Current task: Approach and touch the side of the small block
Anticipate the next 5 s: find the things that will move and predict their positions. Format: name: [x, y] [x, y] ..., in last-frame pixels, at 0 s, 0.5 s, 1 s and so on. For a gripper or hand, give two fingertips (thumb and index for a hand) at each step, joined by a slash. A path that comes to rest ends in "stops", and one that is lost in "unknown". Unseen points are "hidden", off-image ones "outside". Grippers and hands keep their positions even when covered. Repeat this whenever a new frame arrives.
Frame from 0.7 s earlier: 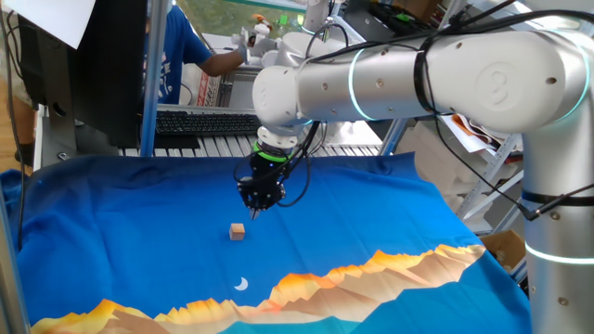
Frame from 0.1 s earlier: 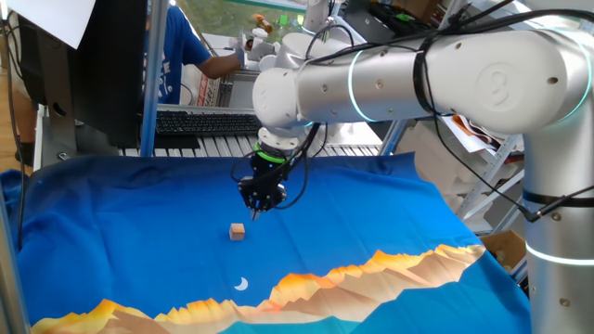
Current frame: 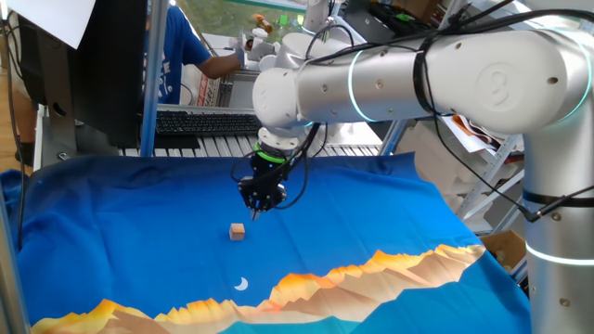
black robot gripper: [251, 220]/[254, 220] [253, 219]/[256, 219] [254, 215]/[256, 215] [253, 213]/[256, 213] [251, 221]/[254, 221] [250, 227]/[253, 227] [251, 230]/[253, 230] [251, 231]/[254, 231] [248, 231]/[257, 232] [241, 230]/[262, 233] [241, 227]/[263, 230]
gloved human hand on the right: [244, 35]/[253, 43] [243, 33]/[253, 40] [242, 31]/[252, 39] [243, 33]/[253, 41] [242, 39]/[252, 47] [242, 44]/[252, 52] stops

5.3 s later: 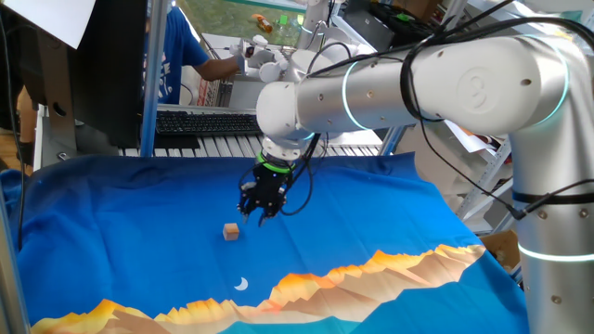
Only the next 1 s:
human hand on the left: outside [190, 87]/[192, 95] [239, 114]/[237, 121]

